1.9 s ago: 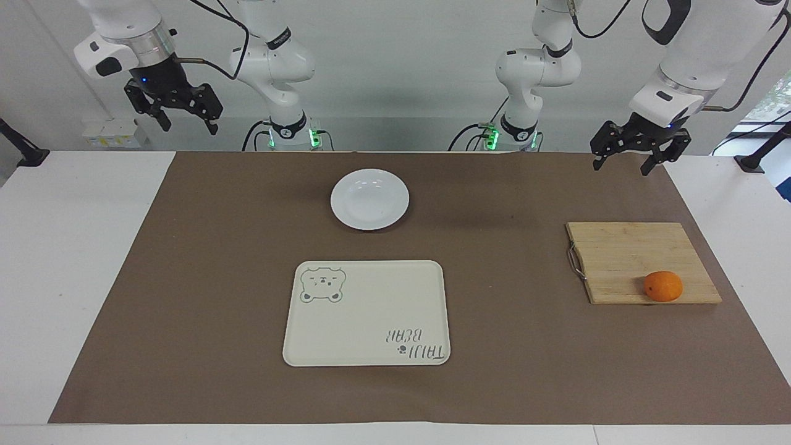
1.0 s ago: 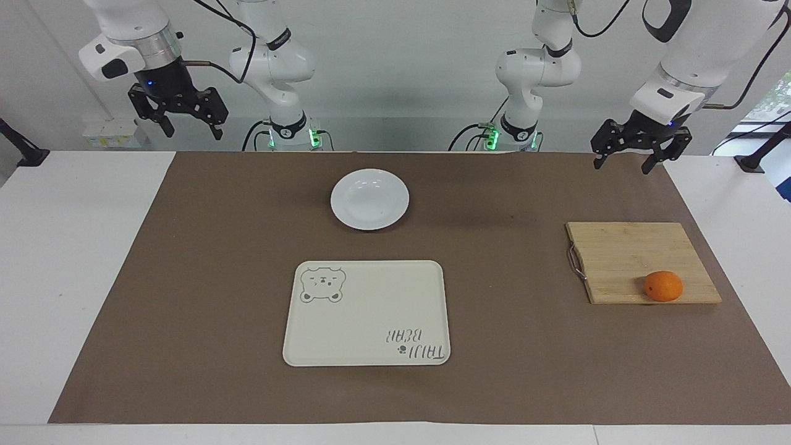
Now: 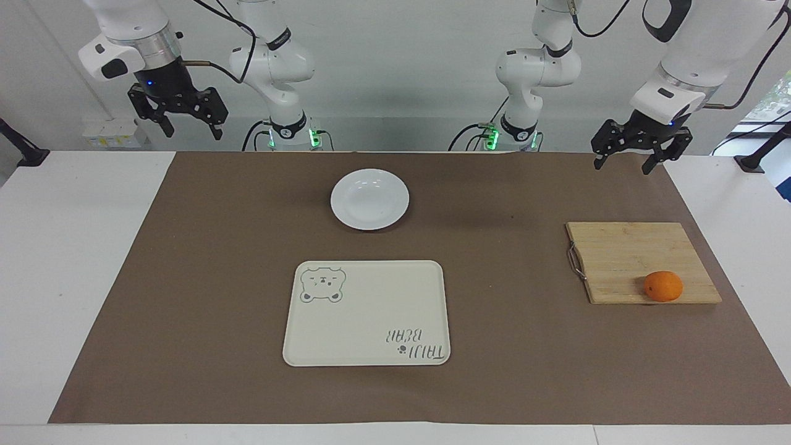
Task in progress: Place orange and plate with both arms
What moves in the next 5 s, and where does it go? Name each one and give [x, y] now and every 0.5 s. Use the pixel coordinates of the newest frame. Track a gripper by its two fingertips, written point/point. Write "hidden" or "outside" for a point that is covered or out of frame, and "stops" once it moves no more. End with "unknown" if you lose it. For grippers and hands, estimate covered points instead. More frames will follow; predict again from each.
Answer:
orange: [664, 286] [664, 286] [664, 286] [664, 286] [664, 286] [664, 286] [664, 286] [666, 287] [667, 286] [568, 267] [456, 241]
robot's left gripper: [601, 165]/[646, 169] [602, 166]/[647, 170] [623, 196]/[669, 199] [645, 259]/[687, 259] [656, 288]/[693, 286] [662, 294]/[696, 289] [656, 293]/[688, 288] [652, 292]/[677, 288] [632, 280]/[660, 279] [520, 267]/[549, 275] [419, 229]/[444, 239]

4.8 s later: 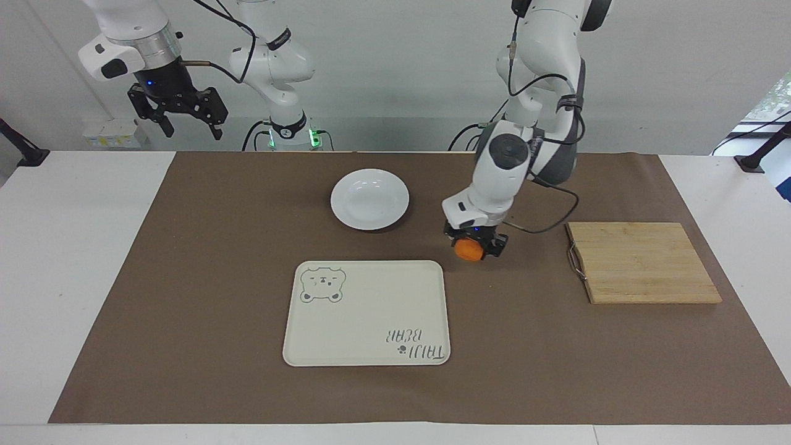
orange: [470, 248] [423, 225] [372, 200] stops
robot's left gripper: [449, 243]/[475, 254] [372, 206]/[396, 215] [357, 200]/[380, 209] [363, 192]/[394, 203] [465, 217]/[502, 225] [557, 213]/[600, 221] [594, 180]/[641, 186] [599, 175]/[644, 181] [591, 174]/[635, 179] stops
robot's right gripper: [172, 133]/[217, 136] [172, 133]/[217, 136] [172, 133]/[217, 136] [172, 133]/[217, 136] [172, 133]/[217, 136] [172, 139]/[217, 139] [230, 176]/[269, 170] [290, 198]/[322, 189] [315, 204]/[342, 195] [321, 201]/[347, 193] [327, 197]/[350, 191]

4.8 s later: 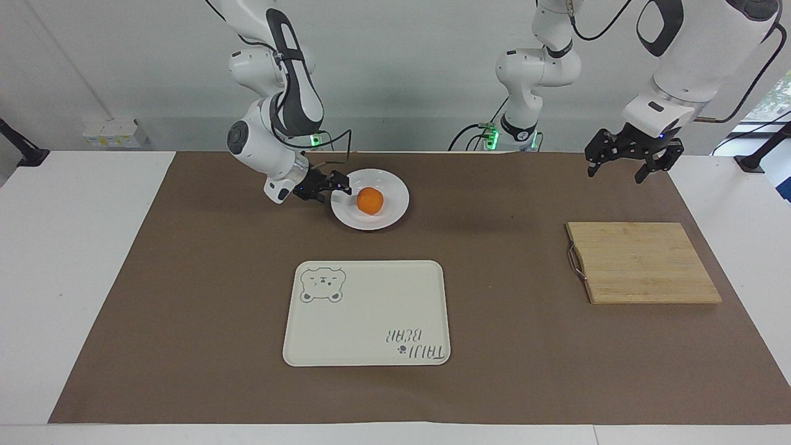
orange: [370, 200] [370, 200] [370, 200] [374, 203] [376, 208] [376, 212] [385, 210] [387, 204] [393, 238] [392, 286] [394, 296]
white plate: [370, 199] [370, 199] [370, 199] [374, 201] [374, 206] [370, 209] [368, 209] [367, 213] [372, 240] [370, 282] [372, 296]
robot's right gripper: [326, 198]/[350, 191] [328, 198]/[350, 193] [337, 198]/[353, 195] [346, 198]/[348, 197] [347, 203]/[349, 203] [342, 203]/[344, 203] [338, 204]/[340, 203] [338, 217]/[340, 216] [342, 254]/[343, 253] [341, 283]/[343, 283] [341, 284]/[343, 284]

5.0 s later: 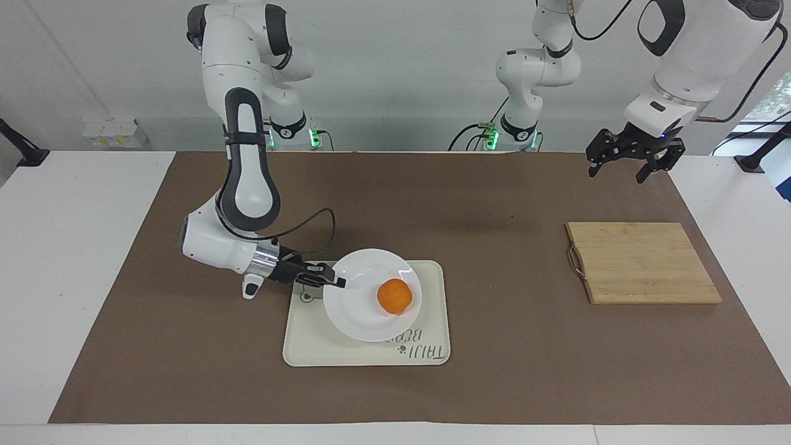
robot's right gripper: [341, 284]/[343, 284] [340, 291]/[341, 290] [336, 292]/[345, 290] [303, 287]/[328, 282] [237, 263]/[273, 259] [192, 222]/[230, 227] [154, 183]/[191, 190] [158, 146]/[199, 153] [159, 130]/[202, 136] [172, 131]/[214, 137] [169, 134]/[212, 140]

